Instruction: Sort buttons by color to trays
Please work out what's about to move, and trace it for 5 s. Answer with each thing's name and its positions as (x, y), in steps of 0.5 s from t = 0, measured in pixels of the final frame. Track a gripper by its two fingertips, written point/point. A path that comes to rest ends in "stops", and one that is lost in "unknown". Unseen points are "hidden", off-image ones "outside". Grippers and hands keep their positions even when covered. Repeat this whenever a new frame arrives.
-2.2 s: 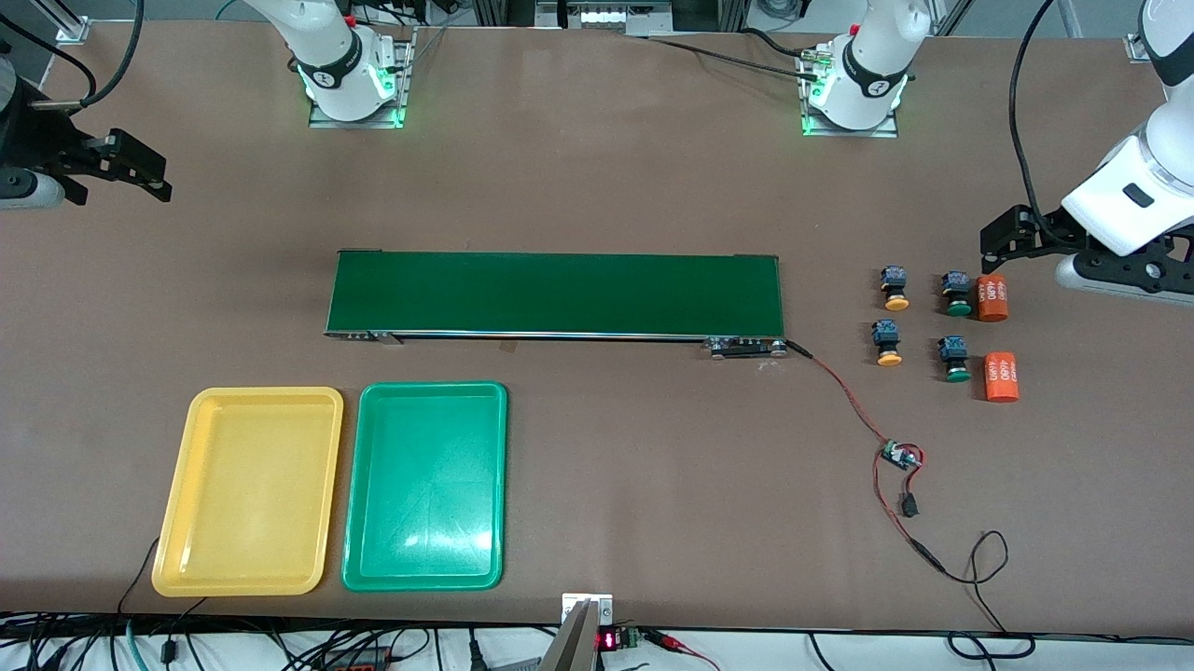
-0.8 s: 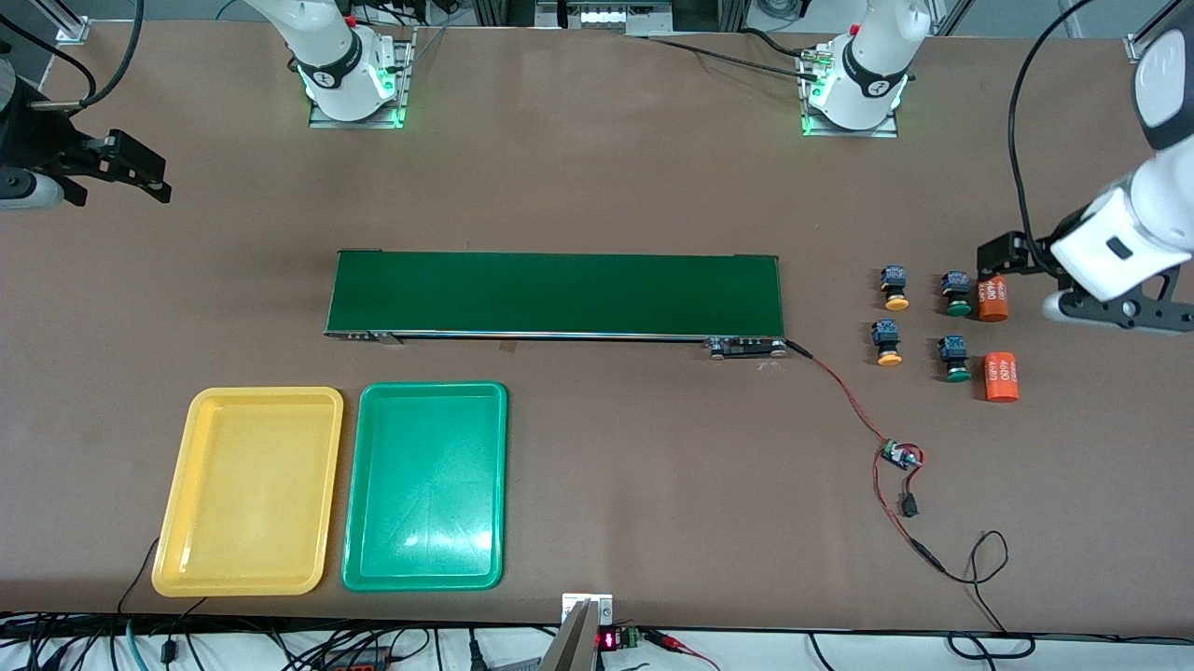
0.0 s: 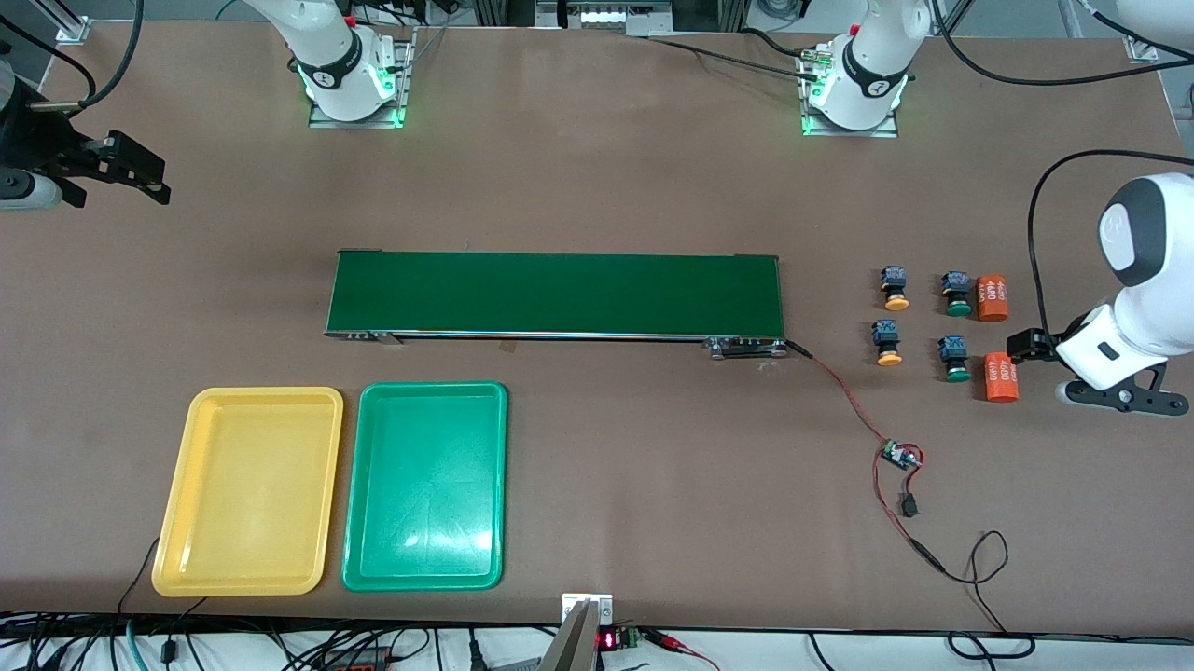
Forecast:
orange cylinder: (1002, 376) (1002, 376) (1002, 376) (1003, 377) (991, 369) (910, 332) (789, 312) (734, 305) (721, 300) (712, 297) (702, 294)
robot's left gripper: (1015, 359)/(1081, 368) (997, 384)/(1056, 393) (990, 382)/(1044, 391) (989, 379)/(1021, 385) (995, 374)/(1025, 382) (894, 320)/(919, 338) (783, 298)/(792, 325) (730, 296)/(734, 322) (744, 276)/(753, 324) (788, 271)/(823, 315) (872, 314)/(934, 340)

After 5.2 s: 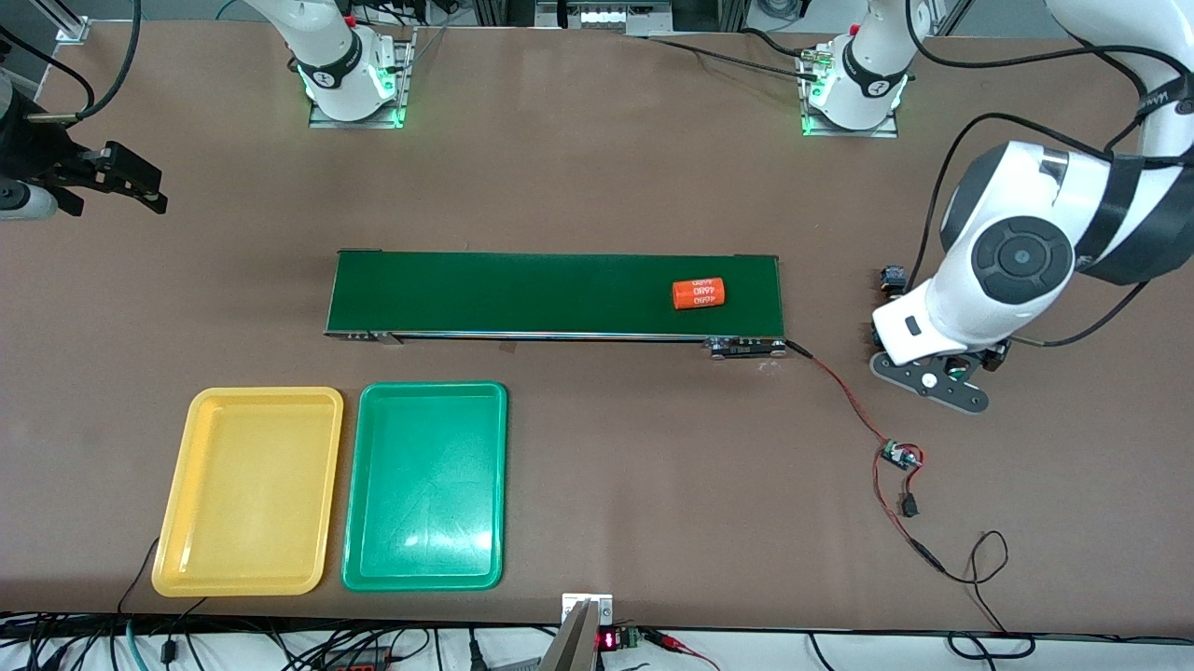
orange cylinder: (698, 293) (688, 293) (677, 293) (668, 293) (657, 293) (647, 293) (636, 293) (626, 293) (616, 293) (605, 292) (595, 291)
yellow push button: (886, 341) (886, 341) (886, 341) hidden hidden hidden (878, 341) (869, 341) hidden hidden (692, 298)
robot's left gripper: (893, 335)/(958, 360) (912, 338)/(974, 360) (876, 342)/(932, 358) (862, 342)/(911, 349) (846, 336)/(891, 339) (853, 334)/(900, 336) (865, 336)/(887, 336) (854, 332)/(877, 334) (764, 300)/(788, 304) (692, 287)/(714, 289) (706, 301)/(757, 301)

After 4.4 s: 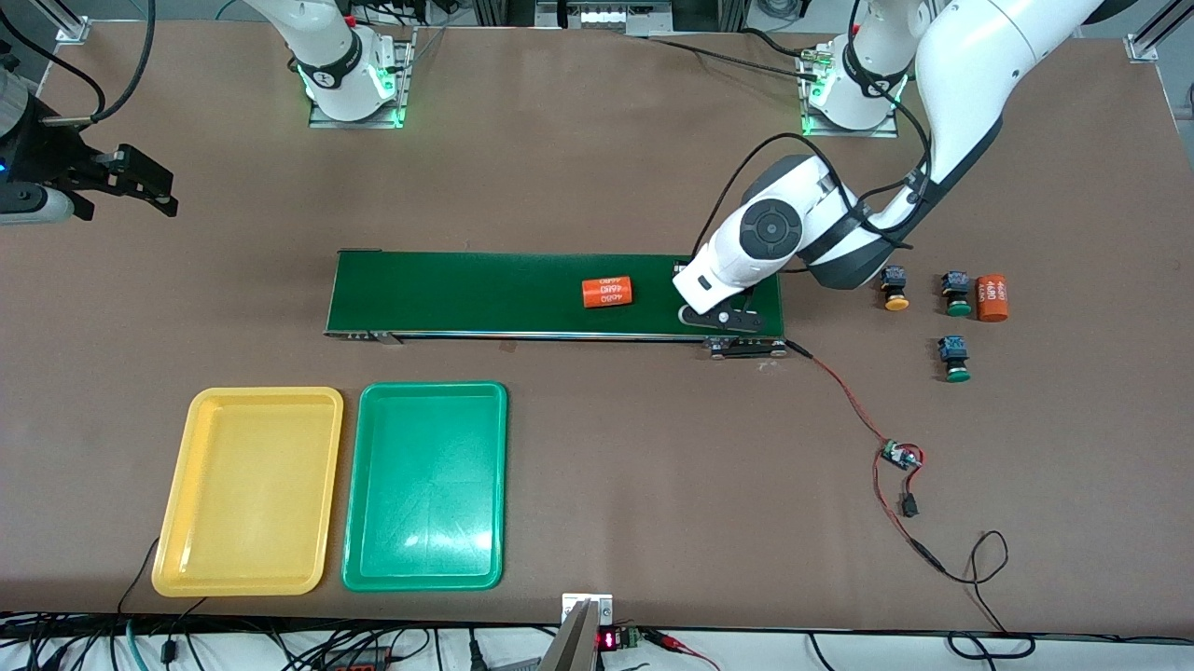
orange cylinder: (606, 293) (597, 291) (587, 291) (576, 291) (566, 291) (555, 291) (544, 291) (534, 291) (524, 291) (513, 291) (502, 291)
yellow push button: hidden (692, 298) (686, 298) (677, 298) (667, 298) (656, 298) (645, 298) (635, 298) (624, 298) (614, 298) (603, 298)
yellow push button: (895, 287) (895, 287) hidden (895, 287) (895, 287) (895, 287) (895, 287) hidden hidden hidden (709, 298)
robot's left gripper: (691, 283)/(713, 286) (694, 301)/(741, 302) (779, 289)/(838, 290) (861, 289)/(918, 290) (867, 284)/(918, 283) (870, 281)/(918, 280) (868, 280)/(899, 280) (881, 284)/(901, 284) (821, 288)/(844, 291) (721, 282)/(743, 284) (701, 288)/(732, 290)
robot's right gripper: (94, 213)/(171, 210) (94, 213)/(171, 210) (95, 214)/(172, 211) (114, 218)/(190, 212) (115, 221)/(191, 216) (103, 220)/(180, 217) (102, 221)/(178, 218) (104, 223)/(180, 220) (82, 222)/(159, 221) (82, 226)/(157, 226) (86, 231)/(160, 232)

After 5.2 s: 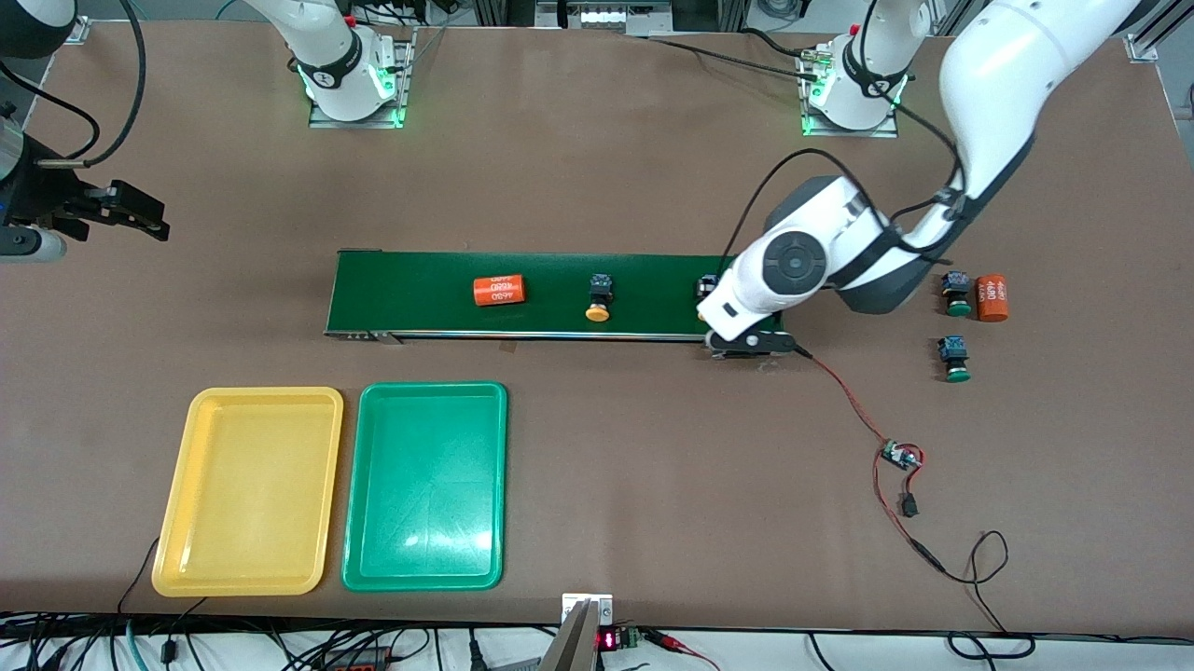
orange cylinder: (498, 291) (488, 289) (478, 289) (469, 289) (457, 289) (446, 289) (436, 289) (425, 289) (415, 289) (405, 289) (395, 289)
yellow push button: (599, 298) (588, 298) (577, 297) (567, 296) (557, 296) (549, 298) (542, 300) (503, 329) (367, 387) (325, 417) (301, 441)
yellow push button: (709, 298) (699, 298) (689, 298) (678, 298) (668, 298) (657, 298) (647, 298) (636, 297) (626, 296) (615, 296) (604, 296)
green push button: (953, 358) hidden (953, 358) (953, 358) (953, 358) (934, 351) (896, 338) hidden hidden hidden (703, 298)
robot's left gripper: (710, 295)/(755, 297) (821, 322)/(878, 310) (926, 345)/(982, 339) (933, 355)/(985, 354) (926, 350)/(974, 350) (930, 346)/(953, 346) (893, 326)/(916, 330) (781, 303)/(804, 308) (714, 282)/(736, 287) (708, 284)/(754, 294) (825, 316)/(883, 315)
robot's right gripper: (89, 234)/(163, 234) (107, 243)/(179, 242) (297, 276)/(362, 270) (444, 278)/(502, 275) (507, 269)/(560, 275) (523, 293)/(573, 299) (538, 300)/(559, 302) (516, 323)/(538, 327) (354, 387)/(378, 393) (302, 418)/(326, 419) (287, 444)/(311, 440)

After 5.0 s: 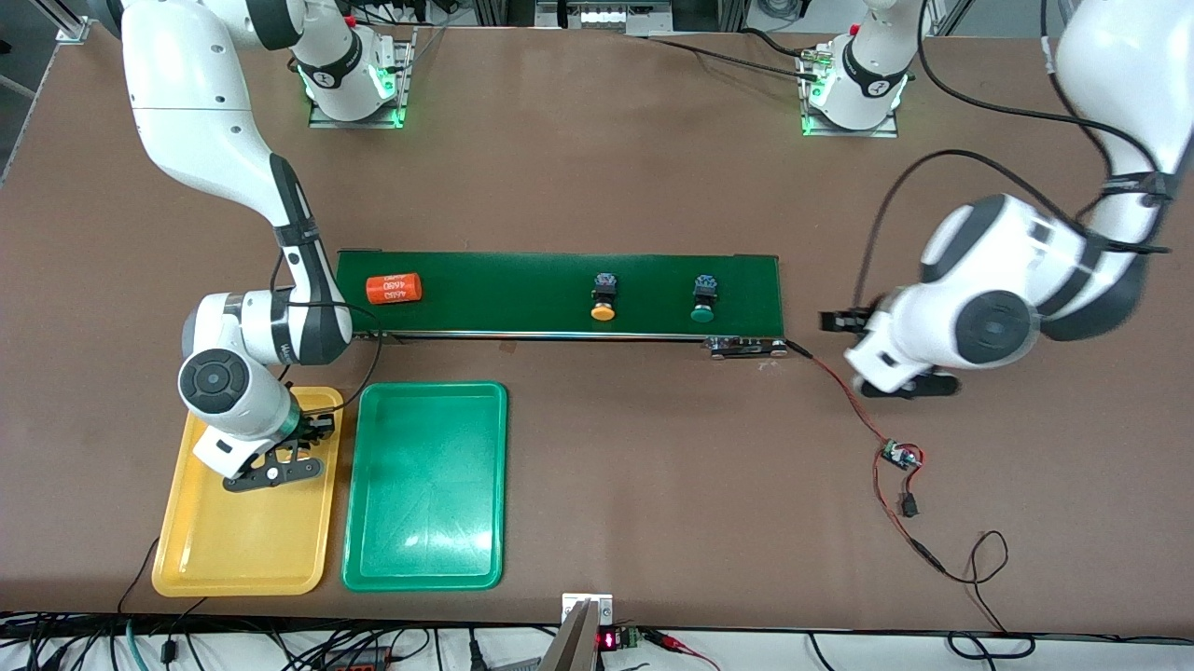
orange cylinder: (394, 289) (382, 289) (371, 289) (359, 289) (348, 287) (337, 287) (319, 292) (273, 311) hidden hidden (271, 313)
yellow push button: (603, 296) (591, 296) (582, 296) (570, 296) (560, 296) (550, 298) (536, 308) (500, 326) (353, 395) (265, 435) (239, 466)
green push button: (703, 298) (692, 298) (681, 298) (669, 298) (659, 298) (647, 298) (637, 296) (627, 296) (616, 296) (606, 296) (595, 296)
orange cylinder: hidden (993, 296) (993, 296) (993, 296) (995, 298) (1003, 304) (1002, 306) hidden (755, 300) (717, 296) (709, 294)
robot's left gripper: (838, 320)/(896, 318) (963, 323)/(1021, 327) (996, 301)/(1046, 310) (983, 293)/(1029, 303) (982, 293)/(1012, 302) (1000, 297)/(1023, 308) (979, 298)/(999, 320) (850, 291)/(860, 318) (757, 294)/(759, 322) (730, 284)/(730, 311) (765, 279)/(769, 330)
robot's right gripper: (286, 445)/(310, 441) (273, 449)/(313, 441) (315, 404)/(372, 397) (451, 320)/(506, 326) (506, 285)/(560, 290) (517, 291)/(568, 298) (525, 300)/(547, 303) (489, 325)/(512, 331) (338, 396)/(363, 400) (246, 435)/(272, 436) (217, 473)/(243, 471)

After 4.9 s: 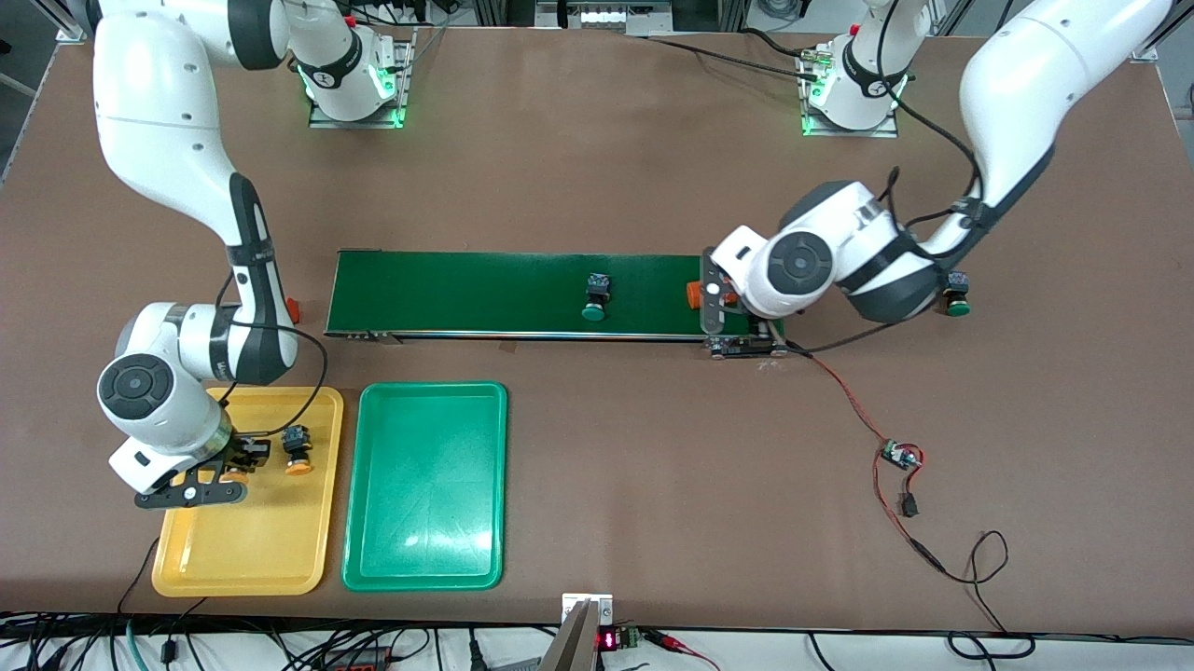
green push button: (597, 296) (586, 296) (575, 296) (564, 296) (554, 296) (545, 297) (534, 298) hidden hidden hidden (388, 457)
orange cylinder: (711, 295) (701, 294) (691, 293) (681, 292) (671, 289) (660, 287) (649, 287) (639, 288) (630, 289) (620, 289) (609, 289)
green push button: (955, 293) (955, 293) (955, 293) (955, 293) (955, 293) (956, 293) (957, 293) (894, 302) (829, 311) (744, 305) (723, 303)
robot's left gripper: (750, 277)/(751, 327) (850, 294)/(878, 341) (913, 312)/(965, 329) (964, 298)/(1019, 304) (946, 284)/(994, 288) (935, 284)/(974, 288) (946, 285)/(966, 287) (932, 305)/(954, 310) (824, 297)/(845, 303) (726, 287)/(747, 292) (715, 289)/(751, 296)
robot's right gripper: (221, 468)/(246, 466) (210, 479)/(254, 475) (233, 422)/(295, 423) (380, 353)/(440, 358) (461, 313)/(517, 325) (505, 295)/(557, 306) (503, 293)/(550, 307) (509, 297)/(530, 304) (468, 336)/(491, 343) (377, 426)/(401, 430) (376, 461)/(399, 463)

